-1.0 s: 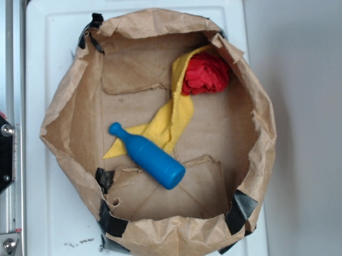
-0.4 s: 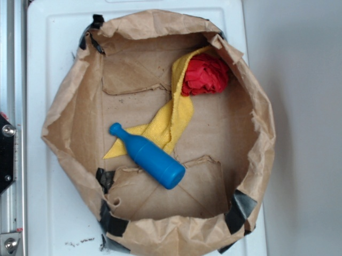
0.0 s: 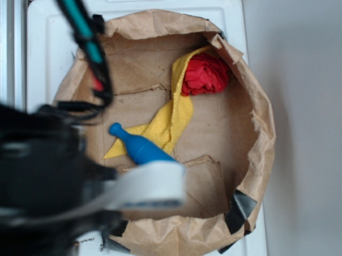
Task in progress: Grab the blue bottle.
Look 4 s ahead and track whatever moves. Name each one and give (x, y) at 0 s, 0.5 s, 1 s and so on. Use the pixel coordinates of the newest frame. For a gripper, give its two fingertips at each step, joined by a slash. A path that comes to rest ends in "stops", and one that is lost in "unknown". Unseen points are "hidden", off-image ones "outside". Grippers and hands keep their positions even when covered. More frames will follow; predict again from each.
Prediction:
blue plastic bottle: (150, 157) (150, 157) (150, 157) (150, 157) (150, 157) hidden hidden hidden (172, 122)
black robot gripper: (35, 240)/(51, 187) (134, 149)/(154, 98) (157, 133)/(175, 86) (154, 136)/(172, 91) (144, 167)/(159, 124) (144, 170)/(157, 133) (144, 172)/(154, 143) (161, 158)/(168, 131) (188, 133)/(194, 105)

